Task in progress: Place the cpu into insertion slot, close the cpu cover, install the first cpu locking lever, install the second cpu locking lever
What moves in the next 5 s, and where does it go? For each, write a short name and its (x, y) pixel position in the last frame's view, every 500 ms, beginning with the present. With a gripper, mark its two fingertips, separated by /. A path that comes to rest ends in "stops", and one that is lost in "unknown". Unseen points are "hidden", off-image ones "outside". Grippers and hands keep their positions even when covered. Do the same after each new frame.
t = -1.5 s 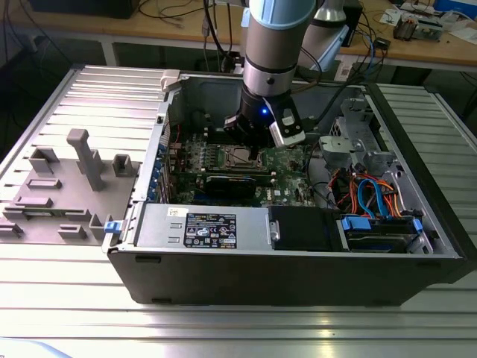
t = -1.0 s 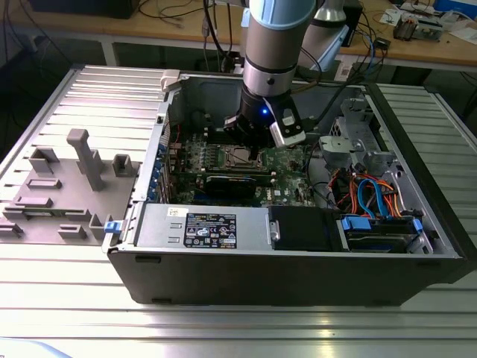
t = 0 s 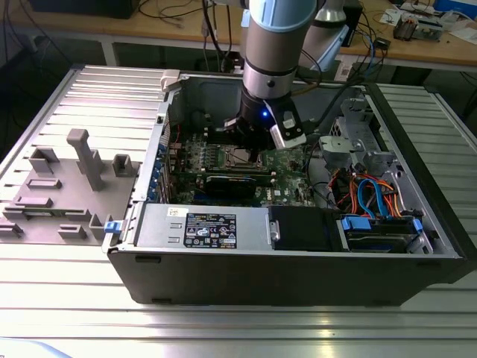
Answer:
gripper: (242, 158)/(242, 158) (241, 159)/(241, 159) (240, 159)/(240, 159) (232, 159)/(232, 159) (231, 161)/(230, 161) (227, 161)/(227, 161) (226, 164)/(225, 164) (223, 164)/(223, 164) stops

